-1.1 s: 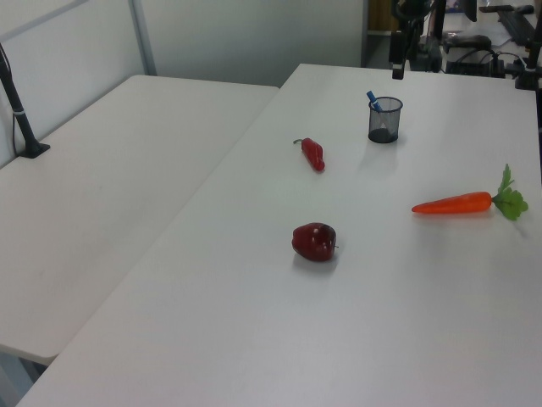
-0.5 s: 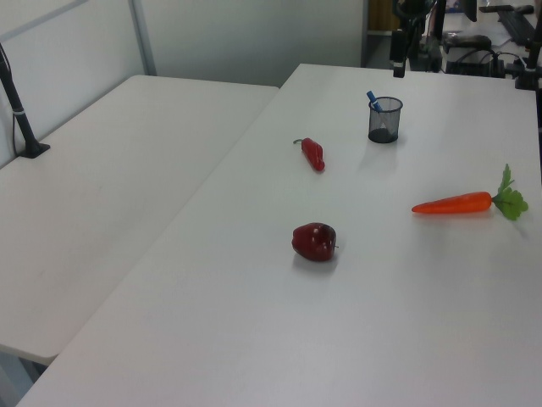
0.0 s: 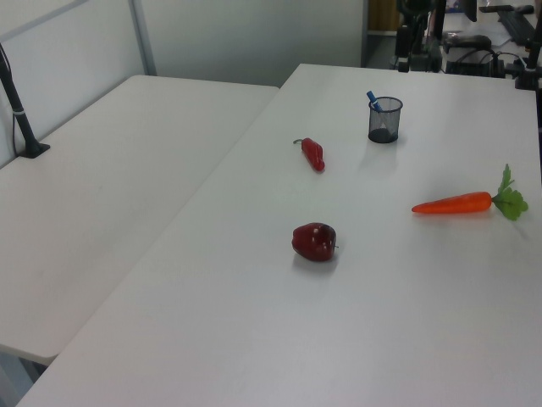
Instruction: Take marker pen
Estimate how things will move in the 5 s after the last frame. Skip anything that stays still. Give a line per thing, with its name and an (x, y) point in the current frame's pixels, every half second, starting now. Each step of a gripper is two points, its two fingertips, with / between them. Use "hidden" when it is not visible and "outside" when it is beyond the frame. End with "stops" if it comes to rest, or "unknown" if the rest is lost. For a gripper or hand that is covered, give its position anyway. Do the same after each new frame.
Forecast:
blue and white marker pen: (380, 114) (380, 114) (380, 114) (380, 114) (382, 114) (383, 114) (384, 113) (385, 90) (385, 64) (375, 90) (372, 139)
gripper: (414, 55)/(403, 72) (408, 54)/(397, 70) (403, 66)/(395, 80) (384, 82)/(378, 94) (376, 91)/(372, 98) (373, 94)/(370, 98) (371, 94)/(369, 97) (372, 73)/(370, 76) (376, 36)/(374, 39) (358, 69)/(355, 71) (352, 125)/(350, 128)

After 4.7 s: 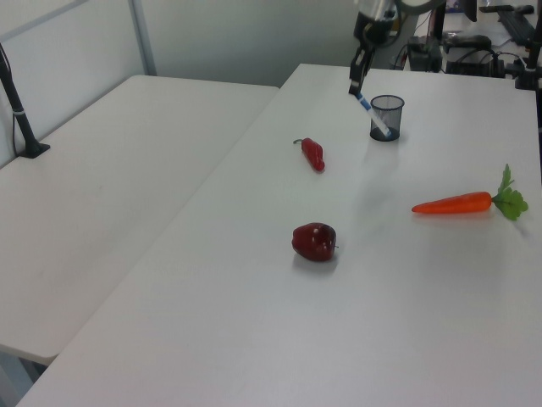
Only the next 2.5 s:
blue and white marker pen: (371, 112) (372, 163) (374, 188) (374, 196) stops
gripper: (355, 93)/(353, 96) (351, 148)/(349, 151) (352, 173)/(351, 177) (353, 164)/(347, 176) (368, 118)/(359, 138) (407, 67)/(397, 86)

